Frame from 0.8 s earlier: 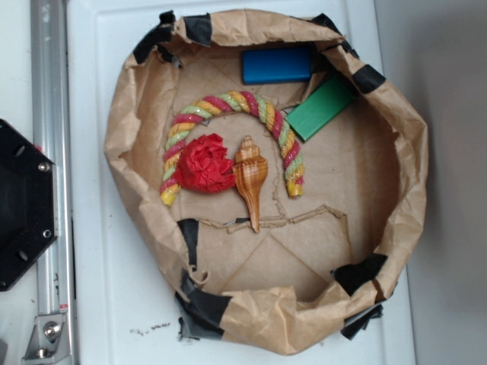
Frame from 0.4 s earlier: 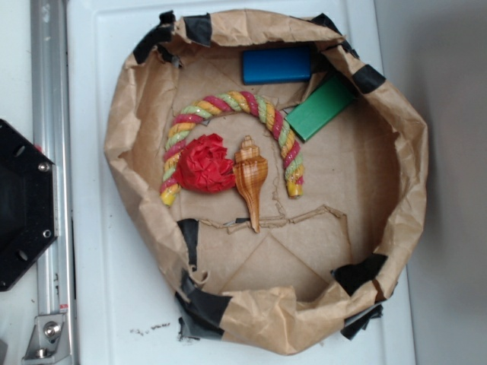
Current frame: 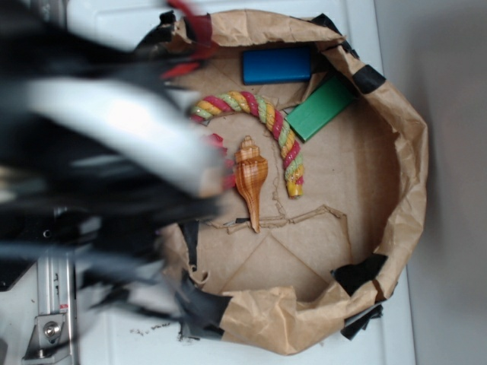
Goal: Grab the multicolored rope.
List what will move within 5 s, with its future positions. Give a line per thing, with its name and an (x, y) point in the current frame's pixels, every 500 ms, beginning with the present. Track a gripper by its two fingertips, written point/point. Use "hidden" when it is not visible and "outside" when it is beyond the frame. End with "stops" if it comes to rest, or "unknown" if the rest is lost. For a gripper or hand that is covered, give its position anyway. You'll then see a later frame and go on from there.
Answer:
red crumpled paper ball: (205, 164) (205, 164) (205, 164) (204, 160) (202, 157) (201, 155) (197, 154) (200, 155) (200, 155) (200, 155) (210, 163)
brown spiral seashell: (250, 178) (250, 178) (250, 178) (247, 169) (243, 161) (241, 157) (239, 155) hidden hidden hidden hidden
robot's right gripper: (97, 128)/(87, 243) (248, 100)/(223, 182) (287, 94)/(262, 162) (298, 92)/(272, 153) (310, 107)/(269, 158) (303, 114)/(258, 161) (280, 140)/(231, 184) (298, 154)/(247, 194) (316, 153)/(269, 193) (300, 160)/(275, 185) (298, 140)/(285, 162)

